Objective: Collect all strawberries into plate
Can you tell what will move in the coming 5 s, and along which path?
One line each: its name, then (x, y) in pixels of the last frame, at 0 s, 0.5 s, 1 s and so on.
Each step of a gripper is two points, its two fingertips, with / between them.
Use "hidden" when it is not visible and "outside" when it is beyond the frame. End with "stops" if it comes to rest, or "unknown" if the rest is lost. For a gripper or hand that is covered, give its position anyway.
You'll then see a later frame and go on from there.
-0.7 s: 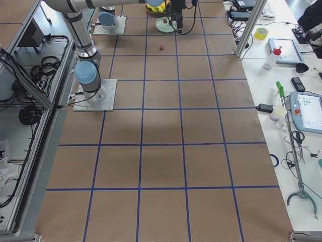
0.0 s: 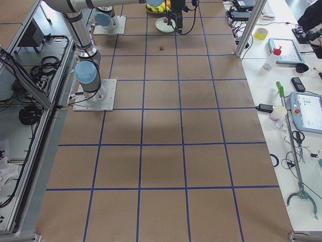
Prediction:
small red strawberry: (162, 48) (162, 48) (162, 48) (162, 48) (162, 47) (163, 47) (168, 33) (171, 24) stops
robot's left gripper: (168, 26)/(175, 31) (166, 37)/(175, 40) (160, 43)/(169, 47) (159, 44)/(167, 48) (160, 47)/(164, 49) (162, 47)/(165, 48) (170, 35)/(172, 37) (168, 21)/(169, 23) (168, 21)/(169, 24) (169, 17)/(172, 24) (173, 9)/(176, 16)

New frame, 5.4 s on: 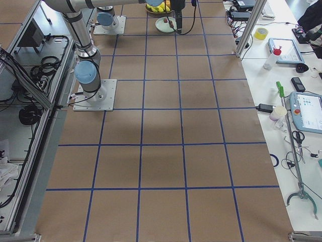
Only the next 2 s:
robot's left gripper: outside/(180, 5) outside outside outside outside

